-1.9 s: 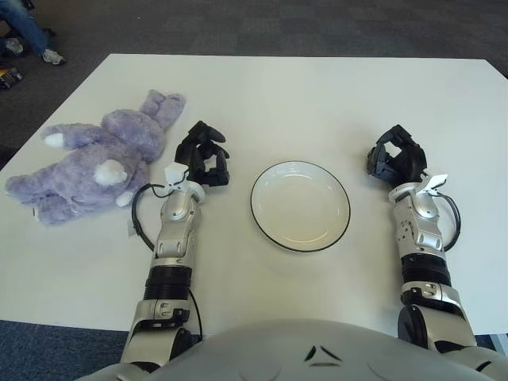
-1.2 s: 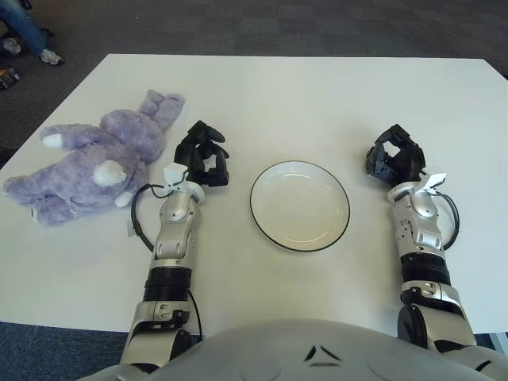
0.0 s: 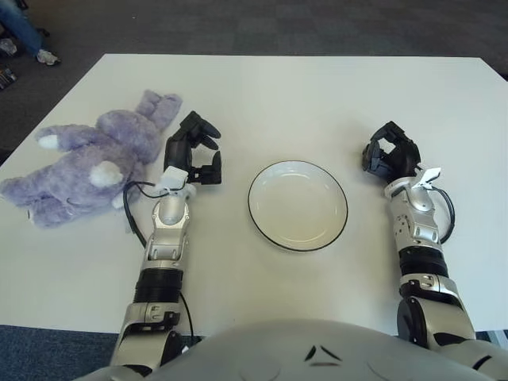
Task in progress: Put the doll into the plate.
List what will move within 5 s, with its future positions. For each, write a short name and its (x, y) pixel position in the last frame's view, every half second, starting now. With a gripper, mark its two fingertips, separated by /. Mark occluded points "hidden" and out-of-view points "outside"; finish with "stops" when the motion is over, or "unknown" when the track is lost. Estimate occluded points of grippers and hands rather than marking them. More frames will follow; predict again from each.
left gripper: (218, 151)/(221, 137) (210, 154)/(207, 136) (205, 153)/(187, 120) (189, 164)/(159, 108) (168, 170)/(132, 98) (146, 174)/(106, 88) (143, 173)/(102, 84) (130, 177)/(100, 95) (119, 178)/(101, 103) (116, 174)/(105, 103) (113, 169)/(109, 103)

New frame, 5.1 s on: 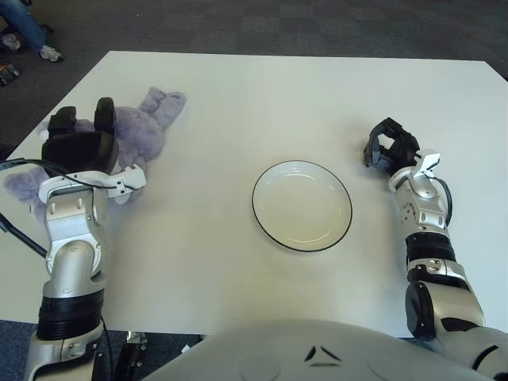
purple plush bunny: (99, 158) (100, 157) (102, 156) (102, 156) (103, 157) (111, 154) (124, 148) (136, 143) (148, 139) (160, 136) (172, 133)
left gripper: (112, 167)/(106, 102) (113, 165)/(106, 110) (114, 164)/(107, 114) (114, 164)/(109, 118) (115, 163)/(111, 124) (126, 161)/(121, 126) (142, 159)/(134, 125) (158, 156)/(148, 124) (168, 151)/(160, 121) (178, 145)/(171, 119) (187, 139)/(183, 117)

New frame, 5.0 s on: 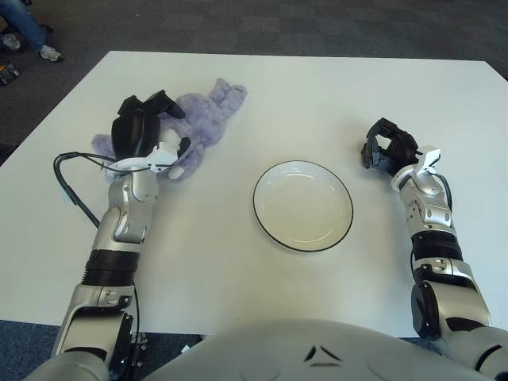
purple plush bunny: (172, 133) (186, 129) (206, 124) (225, 120) stops
left gripper: (187, 139)/(183, 117) (202, 135)/(199, 113) (223, 130)/(222, 107) (245, 127)/(246, 104) (257, 128)/(259, 107) (267, 129)/(269, 107) (269, 131)/(272, 111) (266, 126)/(268, 105) (252, 133)/(247, 92) (248, 138)/(245, 76) (231, 145)/(224, 74)
right gripper: (370, 139)/(367, 137) (369, 139)/(366, 137) (369, 139)/(365, 138) (366, 141)/(363, 139) (363, 142)/(360, 139) (352, 141)/(357, 134) (341, 144)/(348, 110) (343, 146)/(352, 103) (343, 147)/(352, 103) (341, 148)/(349, 106) (341, 152)/(347, 111)

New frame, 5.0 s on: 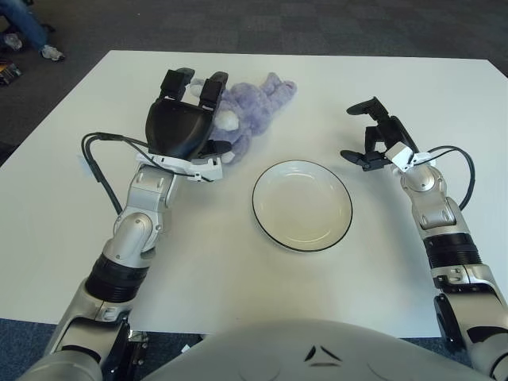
purple plush bunny: (224, 118) (224, 118) (224, 118) (225, 117) (228, 114) (234, 115) (244, 117) (259, 121) (268, 124) (274, 126) (280, 126)
left gripper: (231, 145)/(224, 74) (224, 153)/(217, 81) (218, 156)/(212, 89) (214, 155)/(209, 94) (219, 152)/(214, 99) (229, 145)/(223, 102) (237, 143)/(234, 104) (244, 146)/(247, 109) (248, 148)/(255, 111) (252, 149)/(261, 113) (257, 148)/(267, 113)
right gripper: (341, 152)/(347, 111) (344, 161)/(347, 111) (346, 155)/(354, 92) (351, 152)/(362, 83) (350, 144)/(360, 67) (348, 143)/(354, 63) (349, 137)/(356, 57) (347, 134)/(349, 55) (343, 133)/(338, 59) (338, 134)/(326, 65) (331, 137)/(315, 73)

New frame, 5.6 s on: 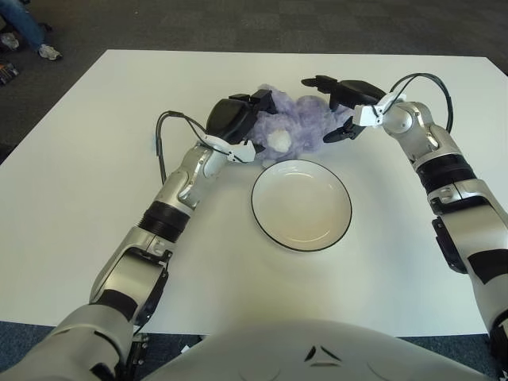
purple plush bunny: (287, 126) (291, 124) (294, 124) (296, 124) (297, 124) (300, 124) (301, 123) (301, 123) (301, 124) (301, 122) (300, 116)
left gripper: (264, 148)/(275, 113) (268, 145)/(277, 110) (271, 146)/(281, 112) (274, 146)/(283, 112) (276, 146)/(285, 112) (278, 146)/(286, 112) (279, 145)/(287, 111) (279, 144)/(287, 111) (279, 144)/(287, 112) (276, 142)/(284, 110) (273, 136)/(281, 102)
right gripper: (323, 140)/(302, 82) (318, 144)/(298, 88) (318, 142)/(299, 87) (317, 144)/(296, 90) (316, 145)/(296, 92) (315, 147)/(299, 97) (316, 144)/(303, 99) (317, 142)/(306, 100) (320, 142)/(309, 101) (320, 141)/(312, 99) (320, 135)/(315, 92)

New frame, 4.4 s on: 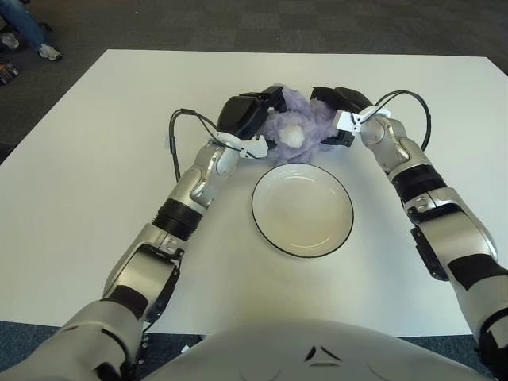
purple plush bunny: (301, 123) (300, 117) (300, 113) (302, 102) (305, 96) (309, 90) (310, 97) (311, 106) (309, 121) (302, 139) (298, 154)
left gripper: (276, 144)/(285, 111) (273, 137)/(282, 103) (271, 133)/(280, 98) (268, 126)/(277, 89) (268, 120)/(277, 82) (267, 115)/(277, 74) (265, 120)/(277, 78) (263, 128)/(278, 84) (262, 135)/(275, 95) (257, 140)/(269, 106) (256, 144)/(267, 112)
right gripper: (320, 142)/(311, 101) (320, 136)/(314, 93) (319, 132)/(316, 87) (323, 122)/(321, 74) (327, 118)/(325, 66) (332, 113)/(329, 57) (334, 122)/(332, 64) (337, 134)/(334, 76) (339, 146)/(334, 89) (340, 157)/(333, 101) (341, 170)/(329, 116)

